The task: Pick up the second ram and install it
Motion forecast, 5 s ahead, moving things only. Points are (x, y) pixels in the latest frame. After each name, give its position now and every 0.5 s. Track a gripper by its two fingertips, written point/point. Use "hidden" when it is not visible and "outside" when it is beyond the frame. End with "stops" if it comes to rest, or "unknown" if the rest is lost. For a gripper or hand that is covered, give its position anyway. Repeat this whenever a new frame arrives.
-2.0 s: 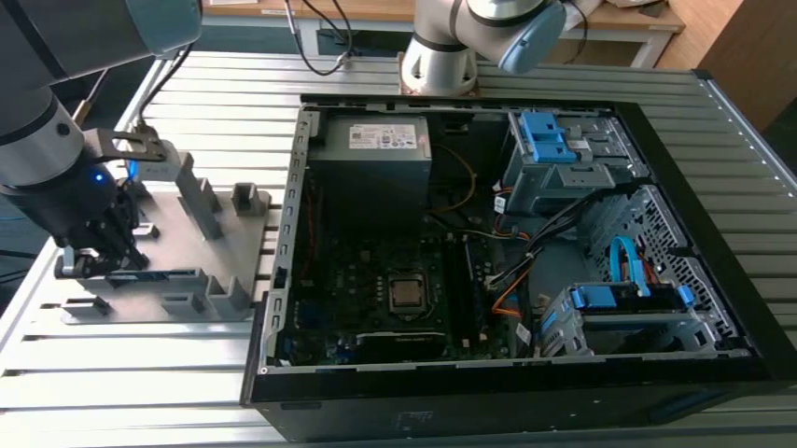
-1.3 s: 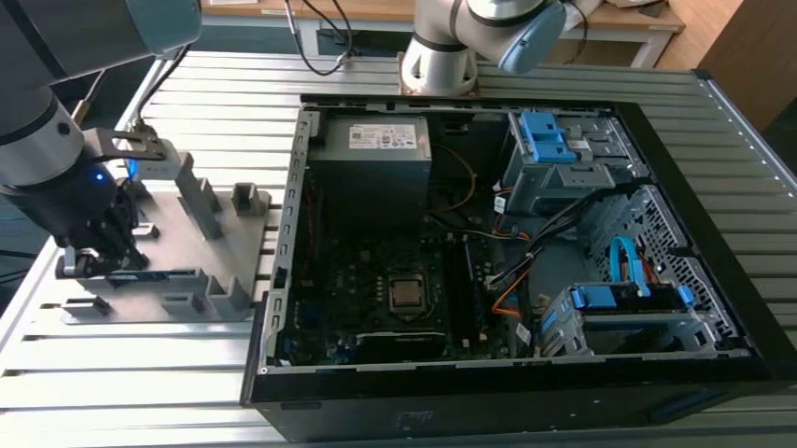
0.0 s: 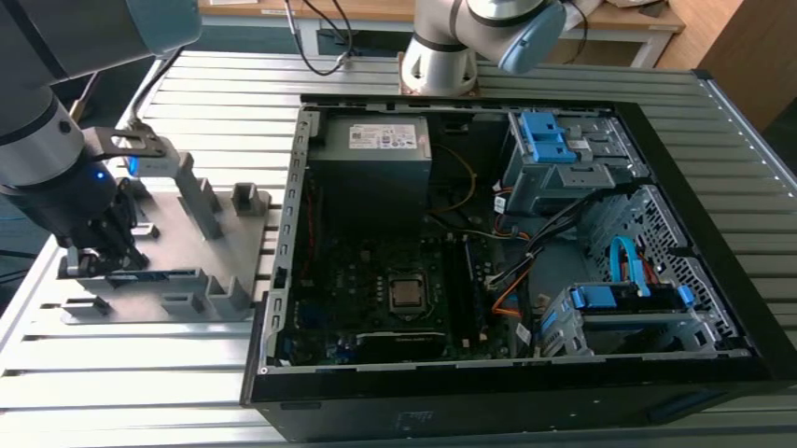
gripper: (134, 266)/(134, 266) (134, 266)/(134, 266) (134, 266)/(134, 267) (134, 266)/(134, 267) (134, 266)/(134, 267) (134, 266)/(134, 267) (136, 260)/(132, 273) (137, 258)/(132, 277) (140, 262)/(135, 281) (142, 266)/(137, 284) (144, 269)/(139, 288)

